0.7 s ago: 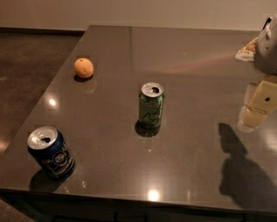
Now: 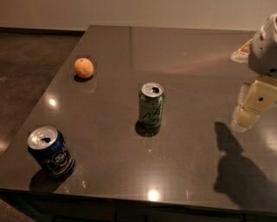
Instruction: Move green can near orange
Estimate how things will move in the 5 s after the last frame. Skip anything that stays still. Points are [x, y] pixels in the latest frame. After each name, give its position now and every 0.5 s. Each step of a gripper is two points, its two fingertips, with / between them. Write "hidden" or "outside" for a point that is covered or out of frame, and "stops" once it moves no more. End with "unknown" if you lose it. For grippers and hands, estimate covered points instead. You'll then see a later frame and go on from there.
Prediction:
green soda can: [151, 105] [151, 105] [151, 105] [151, 105] [151, 105] [151, 105] [149, 103] [137, 94] [122, 85] [109, 77] [102, 70]
robot gripper: [237, 129]/[233, 58] [199, 127]/[200, 62] [167, 124]/[174, 64] [152, 124]/[161, 67] [146, 123]/[154, 71] [144, 117]/[148, 81] [142, 106]/[144, 87] [130, 97]/[131, 78] [115, 88]/[117, 69] [102, 79]/[105, 60] [95, 72]/[98, 54]

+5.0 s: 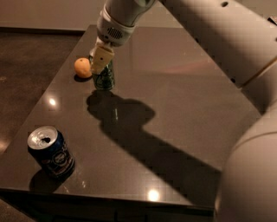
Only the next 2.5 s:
green soda can: [102, 70] [97, 69] [95, 69] [94, 71] stops
robot gripper: [95, 72]/[98, 54] [90, 71]/[93, 54] [87, 71]/[91, 54] [86, 72]/[90, 55] [88, 74]/[91, 56] [86, 78]/[91, 51]

